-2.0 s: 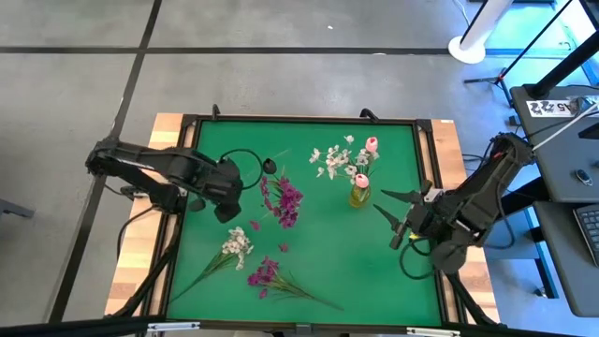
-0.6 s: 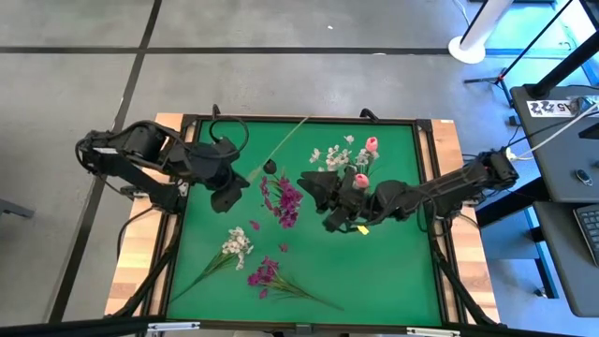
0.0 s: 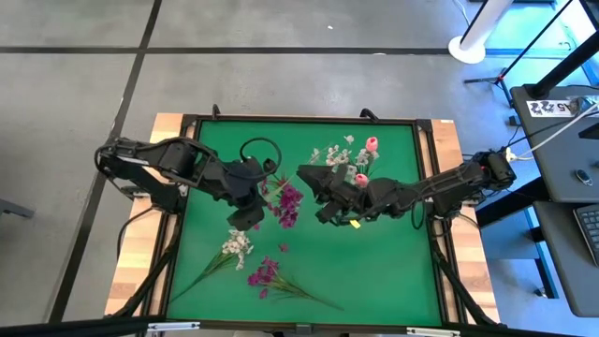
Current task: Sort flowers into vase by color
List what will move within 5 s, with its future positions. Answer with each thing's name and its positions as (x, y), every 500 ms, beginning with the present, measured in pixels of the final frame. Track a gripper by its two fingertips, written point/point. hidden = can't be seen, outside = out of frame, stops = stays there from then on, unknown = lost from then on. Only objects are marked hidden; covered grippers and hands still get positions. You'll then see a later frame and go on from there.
robot's right gripper: (297, 171)/(300, 165) (298, 171)/(299, 165) (297, 177)/(300, 169) (297, 179)/(298, 172) (298, 173)/(299, 172) (298, 177)/(299, 171) (297, 188)/(298, 181) (296, 175)/(298, 167) (295, 187)/(296, 180) (295, 171)/(297, 163) (297, 166)/(297, 166)

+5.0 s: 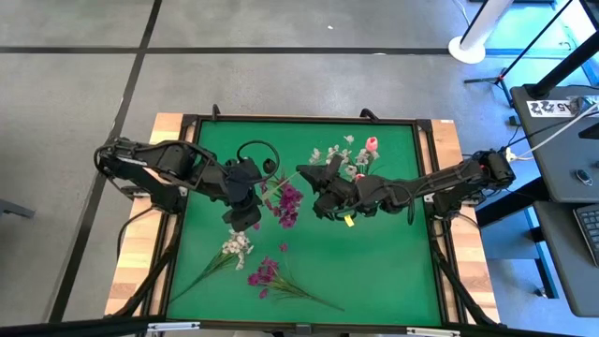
black tulip with pale green leaf: (274, 190) (269, 187) (264, 187) (286, 183) (335, 177) (360, 188) (332, 192) (302, 191) (296, 188) (293, 176) (281, 182)
robot's left gripper: (259, 203)/(259, 203) (256, 199)/(257, 203) (255, 185)/(257, 195) (241, 142)/(245, 155) (223, 131)/(230, 143) (250, 178)/(252, 192) (281, 197)/(282, 212) (297, 194)/(298, 209) (306, 192)/(308, 206) (307, 194)/(308, 194) (295, 192)/(295, 192)
robot's right gripper: (297, 166)/(297, 166) (298, 166)/(298, 166) (299, 165)/(299, 164) (306, 161)/(307, 161) (342, 192)/(342, 192) (350, 215)/(350, 215) (321, 207)/(321, 207) (306, 202)/(306, 202) (304, 204)/(304, 204) (303, 204)/(303, 204) (304, 212)/(306, 195)

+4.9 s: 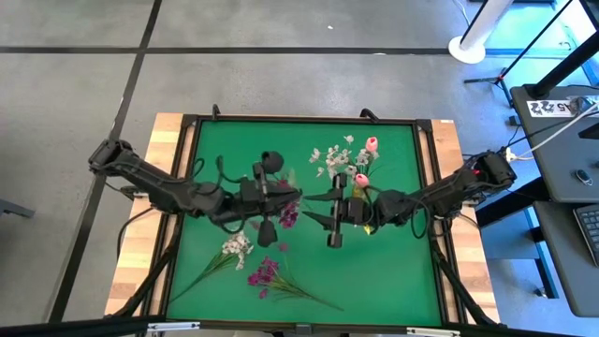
black tulip with pale green leaf: (285, 181) (267, 187) (249, 193) (231, 199) (234, 175) (214, 167) (216, 168) (232, 170) (249, 172) (253, 175) (257, 178)
robot's left gripper: (302, 193)/(302, 193) (253, 201)/(253, 201) (247, 242)/(247, 242) (246, 208)/(246, 208) (254, 187)/(254, 187) (235, 178)/(235, 178) (237, 180)/(237, 180) (253, 180)/(253, 180) (268, 182)/(268, 182) (271, 182)/(271, 182) (273, 184)/(273, 184)
robot's right gripper: (303, 211)/(304, 199) (315, 211)/(318, 184) (336, 210)/(335, 187) (344, 210)/(340, 186) (361, 208)/(355, 183) (357, 211)/(351, 187) (356, 212)/(351, 187) (351, 214)/(346, 189) stops

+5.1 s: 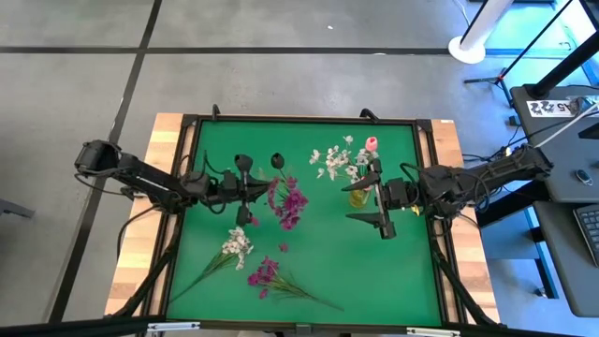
black tulip with pale green leaf: (259, 178) (281, 183) (291, 181) (286, 182) (278, 193) stops
black tulip: (281, 172) (279, 173) (288, 167) stops
robot's left gripper: (274, 185)/(274, 185) (287, 189)/(287, 189) (293, 188)/(293, 188) (292, 190)/(293, 192) (283, 185)/(284, 196) (259, 186)/(261, 201) (236, 224)/(237, 237) (209, 244)/(213, 255) (209, 259)/(213, 271) (211, 256)/(213, 259) (225, 247)/(225, 247)

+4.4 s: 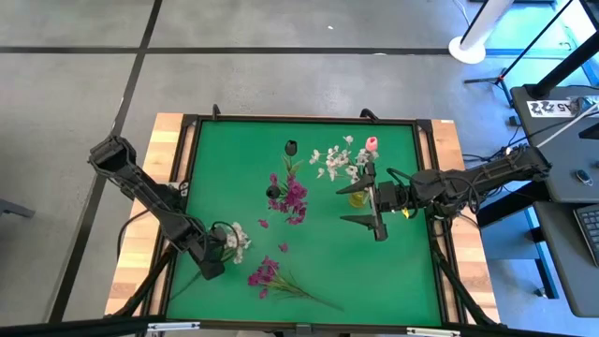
white flower bunch: (221, 256) (226, 258) (231, 260) (246, 275) (250, 201) (260, 172) (275, 174) (290, 175) (299, 178) (302, 179) (307, 182)
robot's left gripper: (211, 256)/(214, 262) (224, 248)/(224, 249) (219, 251)/(219, 251) (237, 280)/(237, 280) (267, 205)/(267, 205) (283, 177)/(283, 177) (295, 178)/(295, 178) (303, 190)/(303, 190) (304, 192)/(304, 192) stops
robot's right gripper: (340, 217)/(337, 193) (340, 217)/(337, 193) (349, 212)/(345, 188) (358, 211)/(353, 187) (353, 211)/(349, 187) (338, 204)/(336, 178) (306, 212)/(304, 187) (303, 207)/(302, 189) (302, 203)/(302, 197) stops

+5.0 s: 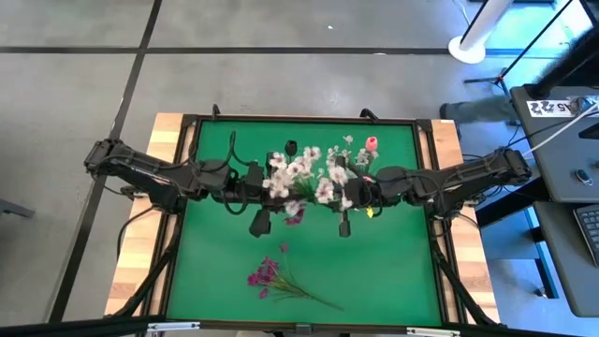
white flower bunch: (307, 182) (351, 166) (395, 150) (425, 140) (399, 156) (377, 169) (373, 165) (375, 164) (377, 167) (360, 174) (355, 179)
robot's left gripper: (305, 189)/(305, 195) (285, 180)/(287, 197) (263, 183)/(267, 199) (253, 186)/(258, 202) (235, 177)/(240, 193) (235, 180)/(242, 193) (248, 197)/(251, 210) (254, 198)/(256, 211) stops
robot's right gripper: (305, 200)/(305, 199) (332, 181)/(332, 181) (367, 170)/(367, 170) (399, 160)/(399, 160) (388, 174)/(388, 174) (364, 190)/(364, 190) (365, 173)/(365, 173) (367, 173)/(367, 172) (366, 177)/(366, 177) (357, 185)/(358, 184) (355, 191)/(358, 186)

